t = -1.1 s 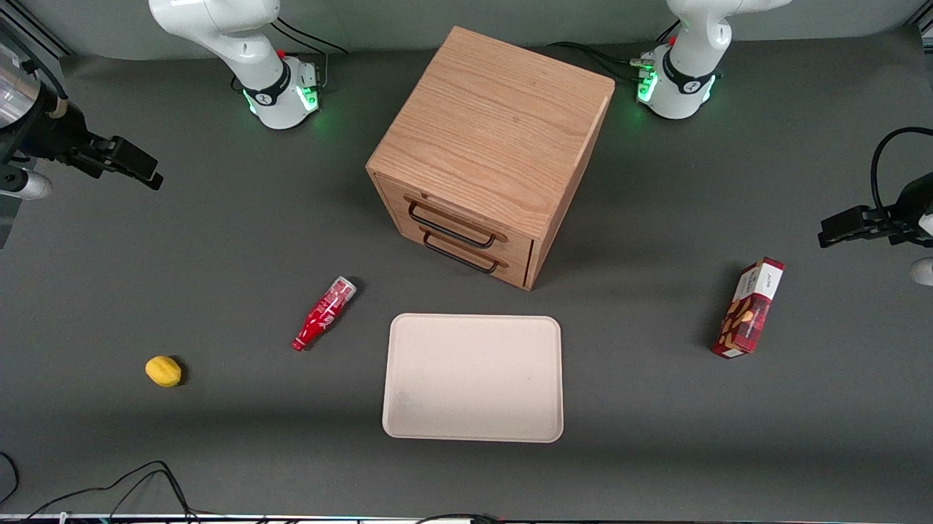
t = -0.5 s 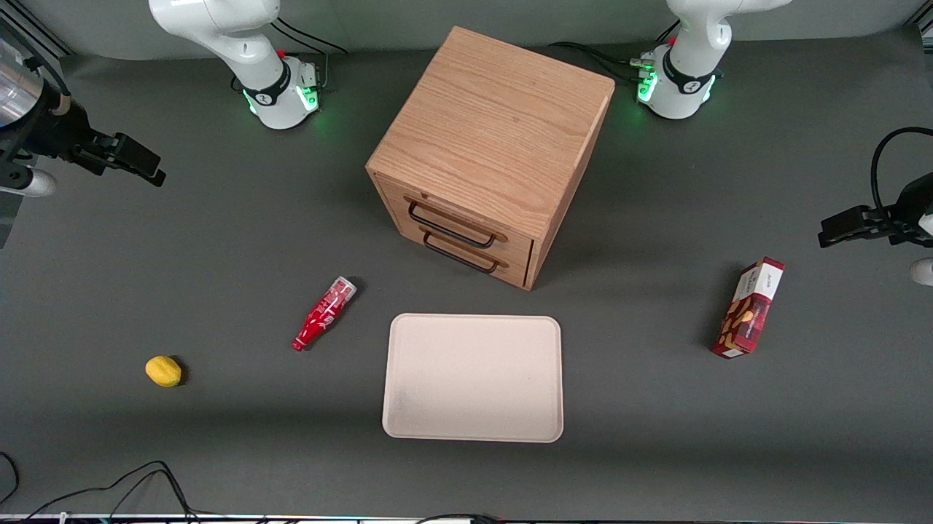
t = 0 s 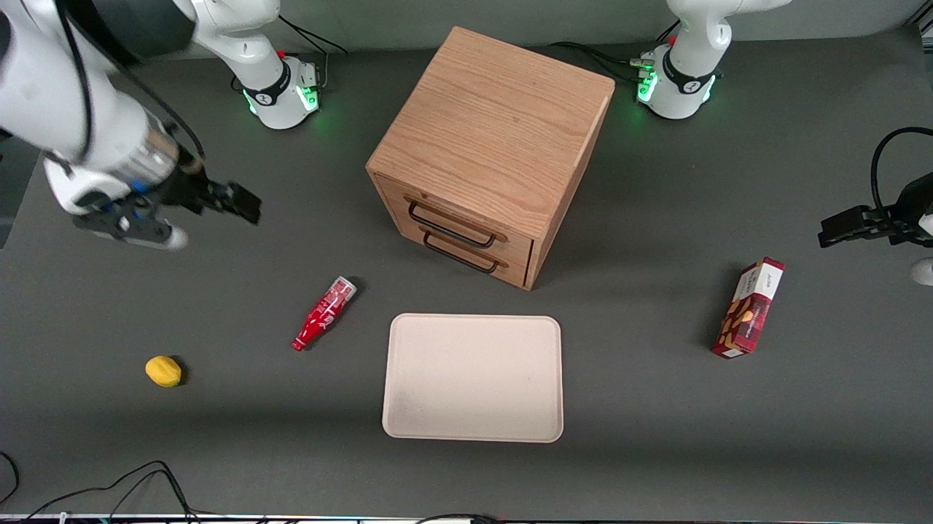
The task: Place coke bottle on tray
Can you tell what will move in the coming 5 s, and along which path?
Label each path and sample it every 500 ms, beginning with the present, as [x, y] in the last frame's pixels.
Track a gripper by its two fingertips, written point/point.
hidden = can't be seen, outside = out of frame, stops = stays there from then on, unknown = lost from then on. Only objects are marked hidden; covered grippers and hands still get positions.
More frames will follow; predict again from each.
red coke bottle: [325, 313] [325, 313] [325, 313] [325, 313] [322, 315] [308, 325] [336, 338] [399, 366] [408, 370] stops
gripper: [205, 211]/[256, 220] [289, 275]/[323, 297] [313, 292]/[342, 313] [317, 297]/[344, 317] [323, 306]/[340, 317] [296, 316]/[317, 325] [334, 333]/[359, 334] [402, 360]/[423, 362] [402, 362]/[424, 363] [393, 361]/[429, 363] [364, 366]/[405, 368]

